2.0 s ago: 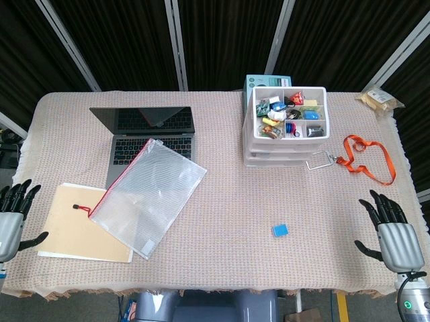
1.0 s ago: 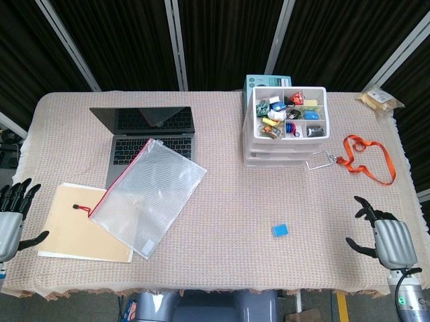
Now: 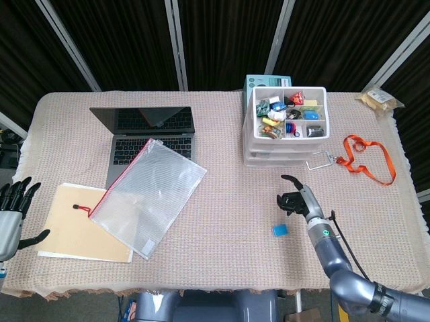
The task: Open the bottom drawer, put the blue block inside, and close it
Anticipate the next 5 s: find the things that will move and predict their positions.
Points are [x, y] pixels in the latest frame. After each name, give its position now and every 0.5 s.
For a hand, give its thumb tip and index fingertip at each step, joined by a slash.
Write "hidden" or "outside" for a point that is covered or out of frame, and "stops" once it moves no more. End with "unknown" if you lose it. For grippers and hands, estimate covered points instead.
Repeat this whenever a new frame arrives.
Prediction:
clear plastic drawer: [275, 149] [275, 149] [275, 149] [275, 149] [274, 148] [273, 147] [271, 151] [268, 158] [266, 167] [265, 172] [265, 172]
white drawer cabinet with organizer tray: [286, 126] [286, 126] [286, 126] [286, 126] [285, 126] [284, 124] [282, 126] [279, 125] [278, 129] [277, 133] [277, 133]
right robot hand: [278, 196]/[282, 176] [255, 187]/[259, 173] [255, 178]/[261, 168] [261, 173]/[268, 165] [262, 170]/[266, 164] [263, 167]/[265, 162] [259, 169]/[260, 166] [257, 176]/[256, 172] [256, 189]/[253, 184] [255, 199]/[251, 195] [246, 199]/[247, 190]

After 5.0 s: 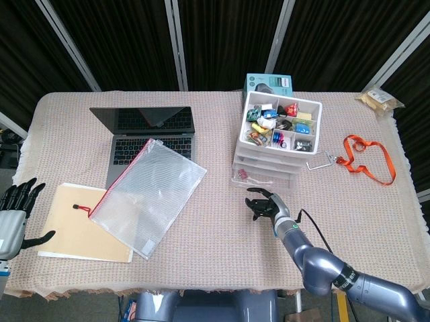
blue block: [280, 230] [280, 230] [280, 230] [280, 230] [280, 230] [280, 230] [280, 230] [280, 231] [280, 232] [275, 228] [272, 209]
right robot hand: [246, 199]/[247, 190] [257, 208]/[263, 183] [280, 205]/[283, 178] [277, 202]/[279, 184] [275, 207]/[275, 192] [273, 218]/[275, 188] [277, 235]/[276, 204] [279, 243]/[276, 218] [280, 240]/[279, 224] [275, 235]/[275, 221] [272, 215]/[272, 202]

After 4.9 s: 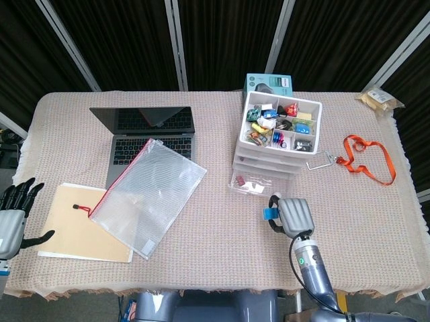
blue block: [271, 213] [279, 191] [274, 182] [274, 182] [274, 182] [274, 182] [275, 177] hidden hidden hidden hidden
clear plastic drawer: [264, 180] [264, 180] [264, 180] [264, 180] [264, 180] [264, 180] [265, 174] [266, 163] [268, 156] stops
right robot hand: [270, 220]/[270, 207] [278, 197]/[280, 184] [279, 193]/[282, 170] [273, 206]/[271, 188] [265, 208]/[257, 202] [262, 210]/[254, 208] [266, 204]/[259, 203] [274, 194]/[267, 192] [277, 188]/[271, 185] [283, 190]/[277, 184] [291, 195]/[284, 185]

